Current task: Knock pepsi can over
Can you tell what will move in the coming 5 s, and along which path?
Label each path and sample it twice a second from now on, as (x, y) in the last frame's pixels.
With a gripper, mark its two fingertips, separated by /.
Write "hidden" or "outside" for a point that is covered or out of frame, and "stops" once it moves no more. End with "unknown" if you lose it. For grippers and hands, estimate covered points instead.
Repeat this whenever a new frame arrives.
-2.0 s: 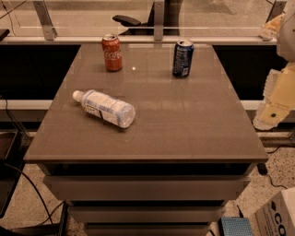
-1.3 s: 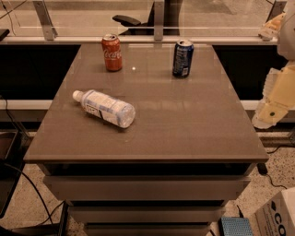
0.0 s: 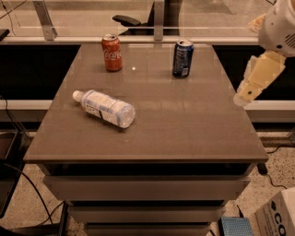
robot gripper with yellow fingers: (240, 101)/(251, 28) (230, 92)/(242, 28) (225, 84)/(238, 27) (219, 78)/(232, 28) (209, 75)/(222, 29) (200, 76)/(211, 32) (197, 76)/(209, 32) (189, 79)/(204, 38) (182, 82)/(199, 43) (177, 82)/(195, 45) (174, 81)/(192, 46)

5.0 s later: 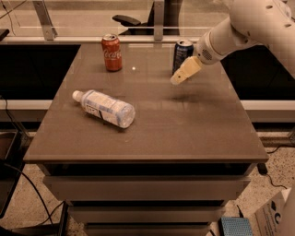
blue pepsi can: (183, 59) (183, 59) (180, 59) (177, 59) (175, 59) (175, 58) (178, 55) (178, 55) (179, 55) (179, 57) (176, 62)
robot gripper with yellow fingers: (174, 81)/(192, 46) (172, 80)/(190, 45) (173, 76)/(186, 48) (175, 72)/(184, 52) (175, 70)/(182, 53) (177, 68)/(183, 53) (181, 65)/(185, 49) (183, 63)/(186, 48) (186, 62)/(187, 48) (189, 61)/(190, 48) (192, 57)/(192, 51)

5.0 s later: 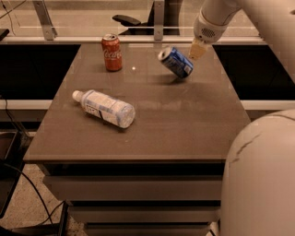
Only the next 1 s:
blue pepsi can: (176, 62) (157, 59) hidden
robot gripper with yellow fingers: (192, 57)/(192, 51) (194, 59)/(194, 55) (194, 62)/(194, 58)

